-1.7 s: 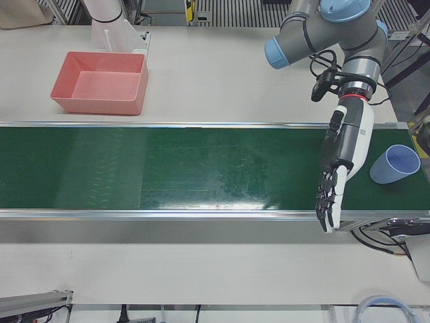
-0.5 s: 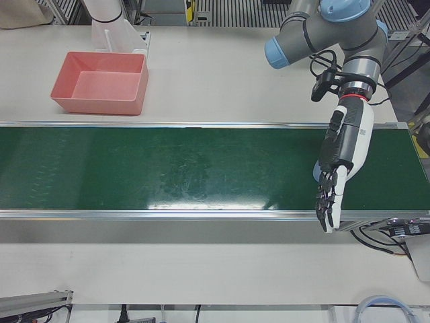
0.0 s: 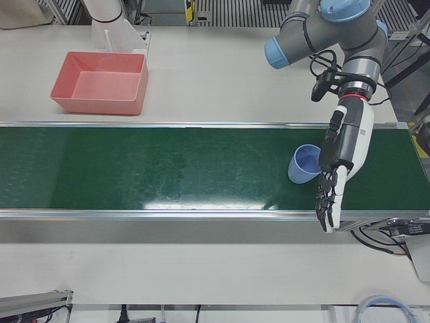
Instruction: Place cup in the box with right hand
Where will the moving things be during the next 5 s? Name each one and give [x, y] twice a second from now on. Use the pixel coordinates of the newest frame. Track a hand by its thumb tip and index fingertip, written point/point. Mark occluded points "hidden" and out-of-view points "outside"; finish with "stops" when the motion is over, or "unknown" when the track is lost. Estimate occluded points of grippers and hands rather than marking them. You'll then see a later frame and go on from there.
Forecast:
blue plastic cup: [307, 164] [282, 164] [255, 163] [227, 163] [199, 163] [173, 163] [146, 163] [120, 162] [93, 162] [67, 162] [40, 162]

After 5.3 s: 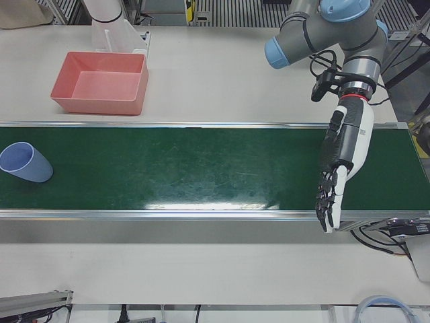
blue plastic cup: [26, 162] hidden hidden hidden hidden hidden hidden hidden hidden hidden [44, 49]

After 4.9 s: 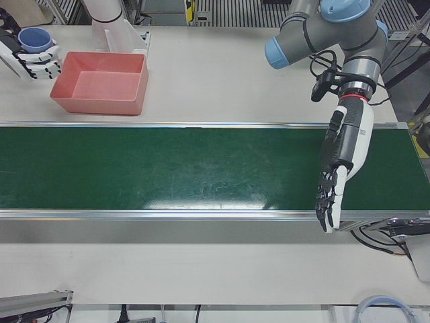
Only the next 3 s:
blue plastic cup: [40, 47] [62, 61] [84, 74] [105, 87] [105, 91] [105, 96] [105, 99]
left robot hand: [24, 34]/[57, 46] [35, 28]/[65, 54] [46, 22]/[74, 61] [56, 16]/[81, 69] outside outside outside

